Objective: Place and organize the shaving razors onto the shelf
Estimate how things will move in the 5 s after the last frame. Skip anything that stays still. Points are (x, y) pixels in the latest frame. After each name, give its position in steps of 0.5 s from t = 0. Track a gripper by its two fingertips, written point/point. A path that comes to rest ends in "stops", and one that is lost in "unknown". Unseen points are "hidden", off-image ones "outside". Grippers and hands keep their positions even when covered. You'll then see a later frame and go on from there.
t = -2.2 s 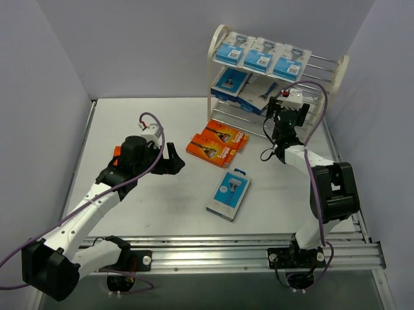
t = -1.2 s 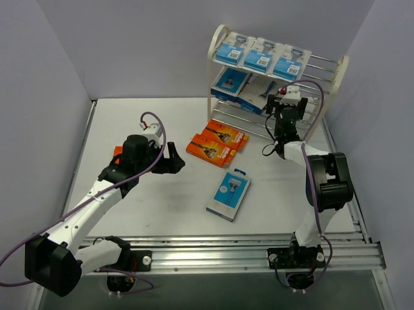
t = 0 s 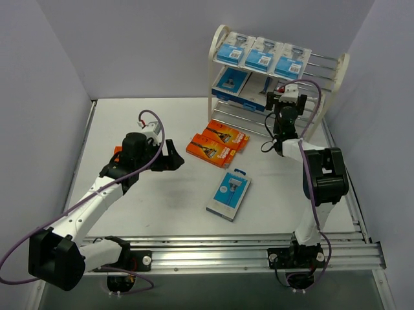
blue razor box: (229, 195) (229, 195) (229, 195) (229, 195) (229, 195) (229, 195) (229, 195) (229, 195) (228, 196) (225, 199) (221, 198)
robot's left gripper: (166, 161)/(184, 160) (166, 160)/(184, 160) (165, 159)/(183, 159) (166, 160)/(184, 159) (182, 180)/(199, 179) (194, 182)/(210, 181) (204, 189)/(220, 191) (211, 197)/(225, 199) (214, 204)/(227, 208) stops
robot's right gripper: (275, 94)/(295, 95) (278, 93)/(299, 96) (283, 101)/(304, 104) (270, 121)/(289, 126) (237, 158)/(253, 162) (235, 174)/(252, 181) (237, 179)/(252, 187) (233, 179)/(247, 186) (227, 179)/(241, 185) (213, 176)/(228, 180) (199, 171)/(213, 173)

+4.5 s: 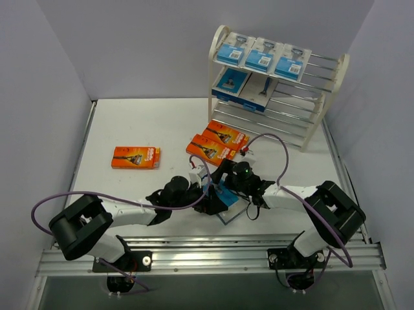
blue razor box: (224, 199) (221, 198) (219, 198) (219, 198) (219, 198) (219, 198) (219, 198) (220, 197) (216, 190) (208, 184) (204, 189)
robot's left gripper: (215, 203)/(228, 208) (214, 203)/(226, 208) (198, 185)/(213, 189) (187, 182)/(201, 183) (193, 178)/(204, 179) (193, 176)/(201, 177) (197, 176)/(203, 177) (199, 180)/(201, 180) (197, 178)/(197, 178) (188, 170)/(188, 170) (182, 178)/(182, 178)
robot's right gripper: (212, 176)/(226, 180) (198, 170)/(213, 172) (217, 145)/(231, 150) (231, 166)/(245, 170) (233, 174)/(247, 177) (234, 174)/(249, 177) (235, 176)/(249, 180) (235, 177)/(250, 181) (236, 179)/(250, 183) (229, 185)/(241, 190) (215, 187)/(230, 185)

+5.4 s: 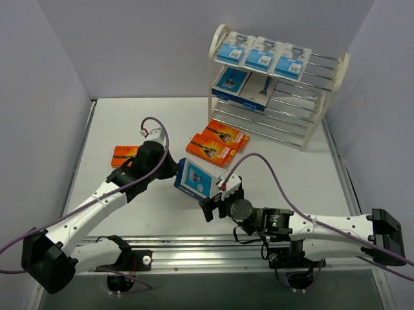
blue razor box: (198, 181) (198, 183) (199, 184) (201, 184) (203, 183) (204, 183) stops
robot's left gripper: (179, 167)/(179, 167) (181, 169)/(181, 169) (184, 171)/(184, 171) (185, 172)/(185, 172) (186, 171)/(188, 171) (172, 171)/(189, 167) (183, 176)/(201, 174) (188, 178)/(206, 176) (193, 178)/(203, 177) (189, 183)/(197, 183) (187, 186)/(195, 184)
robot's right gripper: (200, 202)/(220, 189) (197, 207)/(216, 191) (192, 204)/(210, 189) (198, 195)/(209, 187) (201, 194)/(206, 190) (203, 196)/(208, 192) (202, 196)/(208, 192) (202, 196)/(207, 193) (201, 198)/(208, 192) (199, 201)/(211, 192) (209, 192)/(224, 185)

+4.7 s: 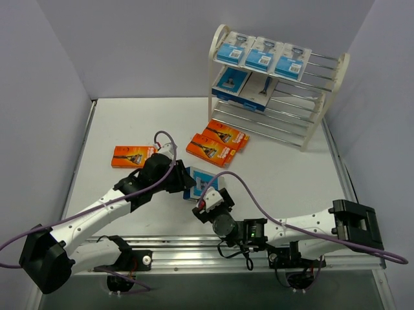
blue razor box: (204, 185) (206, 186) (205, 186) (198, 173) (207, 152) (223, 127) (239, 122) (251, 127) (263, 132) (266, 130) (270, 129)
robot's left gripper: (188, 185)/(196, 183) (188, 186)/(195, 184) (188, 185)/(195, 183) (179, 175)/(187, 173) (182, 149)/(189, 147) (207, 126)/(213, 124) (227, 115)/(233, 113) (228, 125)/(233, 123) (242, 127)/(246, 126) (246, 128)/(249, 127) (253, 128)/(255, 127)
robot's right gripper: (200, 201)/(213, 191) (215, 186)/(230, 181) (227, 179)/(243, 178) (241, 183)/(256, 186) (236, 190)/(251, 190) (227, 198)/(242, 194) (233, 191)/(250, 188) (238, 188)/(255, 186) (237, 187)/(253, 182) (242, 151)/(262, 151) (253, 121)/(273, 121)

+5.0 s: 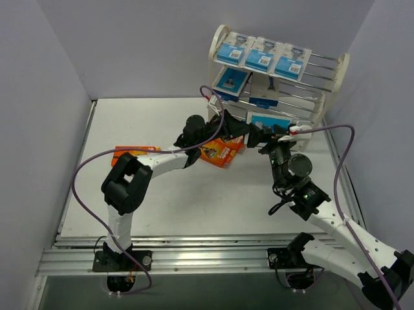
blue razor box: (270, 129) (275, 129) (279, 124) (283, 119) (285, 116) (283, 116) (272, 115) (267, 116) (272, 117) (278, 116) (284, 114)
robot's left gripper: (252, 128)/(255, 127) (258, 128)/(262, 126) (264, 129)/(268, 126) (267, 125)/(272, 121) (268, 120)/(273, 116) (265, 123)/(270, 118) (256, 124)/(260, 118) (249, 123)/(254, 117) (259, 126)/(264, 122) (264, 120)/(269, 115) (271, 117)/(276, 113)
robot's right gripper: (252, 123)/(272, 124) (267, 99)/(287, 103) (280, 87)/(299, 94) (288, 88)/(308, 95) (297, 90)/(319, 98) (296, 94)/(318, 102) (297, 97)/(320, 106) (299, 98)/(323, 107) (300, 99)/(324, 108) (300, 100)/(326, 109) (302, 101)/(328, 110)

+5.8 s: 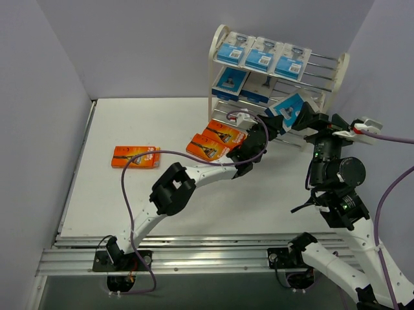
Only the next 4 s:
blue razor box: (292, 110) (294, 111) (296, 112) (299, 115) (299, 116) (297, 115) (296, 108) (296, 101) (296, 100)
robot's left gripper: (277, 119)/(282, 115) (280, 120)/(285, 116) (282, 123)/(288, 118) (284, 131)/(291, 128) (286, 133)/(292, 130) (284, 132)/(290, 129) (280, 126)/(285, 123) (284, 109)/(289, 106) (283, 113)/(288, 109)

